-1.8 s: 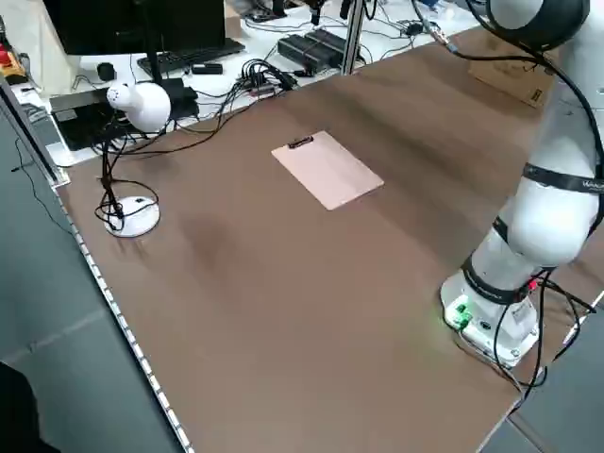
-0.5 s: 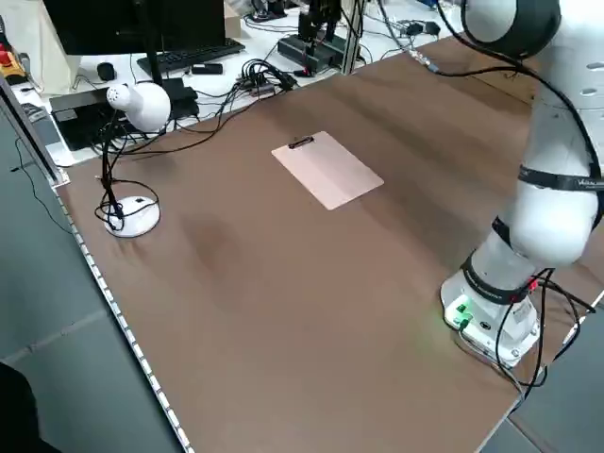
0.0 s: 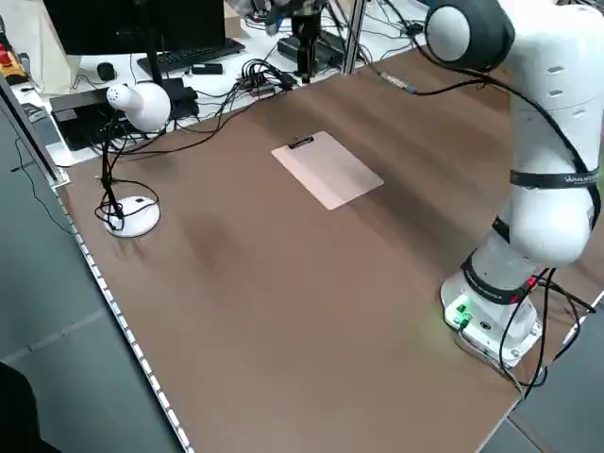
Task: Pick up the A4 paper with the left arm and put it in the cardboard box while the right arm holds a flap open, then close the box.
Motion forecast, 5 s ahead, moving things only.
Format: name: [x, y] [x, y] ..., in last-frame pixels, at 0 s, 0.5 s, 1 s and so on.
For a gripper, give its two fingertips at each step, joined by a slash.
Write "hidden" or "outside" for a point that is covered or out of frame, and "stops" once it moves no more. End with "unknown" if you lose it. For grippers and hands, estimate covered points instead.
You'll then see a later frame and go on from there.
A4 paper on clipboard: [327, 170] [327, 170] [327, 170] [327, 170] [327, 170] [327, 170] [326, 169] [324, 169] [323, 168] [322, 164] [319, 146]
brown cardboard box: [538, 47] [545, 41] [545, 41] [544, 41] [543, 41] [542, 42] [538, 41] [534, 41] [526, 43] [502, 58] [477, 75]
left gripper: [304, 82]/[310, 76] [306, 117]/[311, 113] [302, 137]/[308, 133] [300, 142]/[307, 138] [299, 144]/[306, 140] [298, 146]/[305, 143] [298, 145]/[304, 142] [298, 144]/[304, 141] [298, 143]/[304, 141] [298, 138]/[304, 136] [297, 117]/[302, 115]

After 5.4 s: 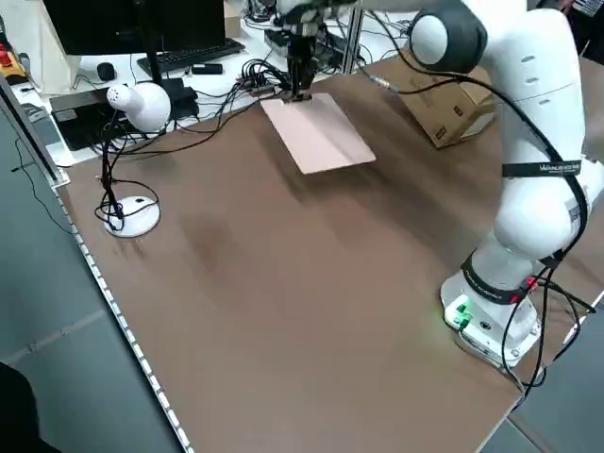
A4 paper on clipboard: [317, 132] [340, 112] [364, 92] [387, 72] [419, 54] [451, 37] [485, 23] [515, 8] [520, 9] [508, 20] [497, 30]
brown cardboard box: [457, 89] [453, 92] [450, 96] [446, 100] stops
left gripper: [295, 100]/[301, 98] [315, 80]/[320, 78] [334, 60]/[339, 58] [353, 40]/[359, 38] [381, 23]/[387, 21] outside outside outside outside outside outside

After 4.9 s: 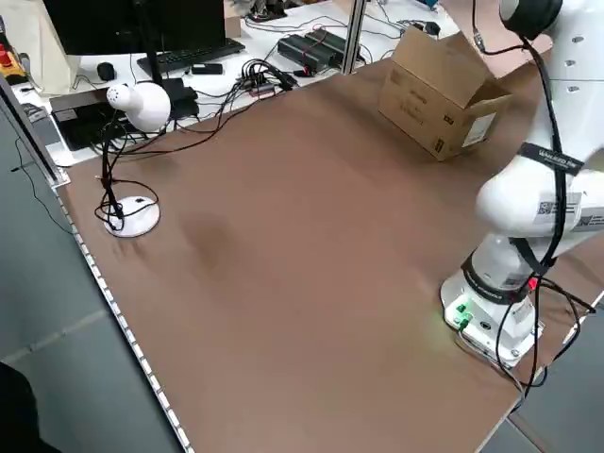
A4 paper on clipboard: [498, 28] [490, 36] [481, 43] [472, 56] [462, 69] [459, 79] [459, 87] hidden hidden hidden hidden
left gripper: outside outside [447, 12]/[453, 10] [445, 23]/[450, 21] [442, 33]/[448, 32] [442, 42]/[448, 40] [445, 49]/[451, 47] [444, 48]/[452, 46] [442, 46]/[454, 43] [440, 43]/[455, 40] [438, 42]/[450, 38]

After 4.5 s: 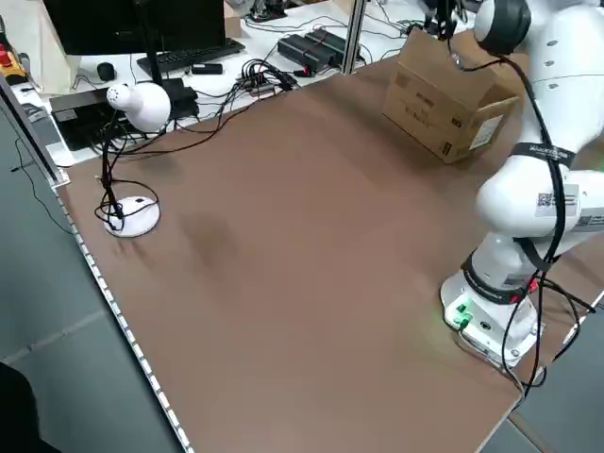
left gripper: [440, 43]/[455, 40] [438, 42]/[450, 38] [436, 40]/[446, 37] [435, 39]/[443, 36] [436, 38]/[443, 35] [433, 39]/[440, 36] [430, 45]/[437, 42] [431, 57]/[438, 55] [433, 70]/[439, 67] [432, 76]/[439, 73] [432, 79]/[438, 77]

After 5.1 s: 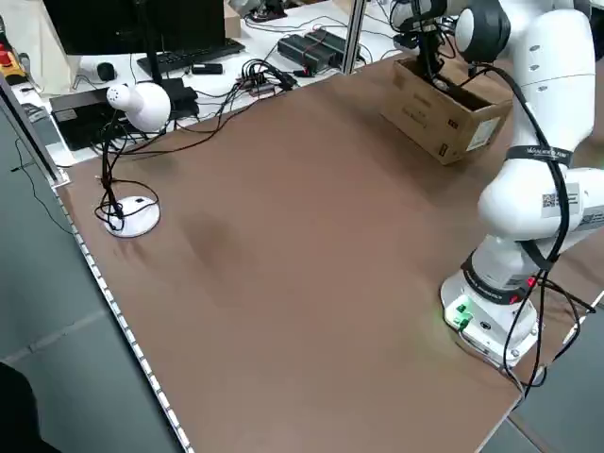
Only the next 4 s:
left gripper: [431, 80]/[438, 77] [420, 59]/[427, 56] [410, 37]/[416, 34] [370, 29]/[384, 23] [330, 22]/[351, 12] [318, 20]/[343, 10] [324, 21]/[352, 13] [328, 23]/[359, 16] [328, 23]/[359, 16]

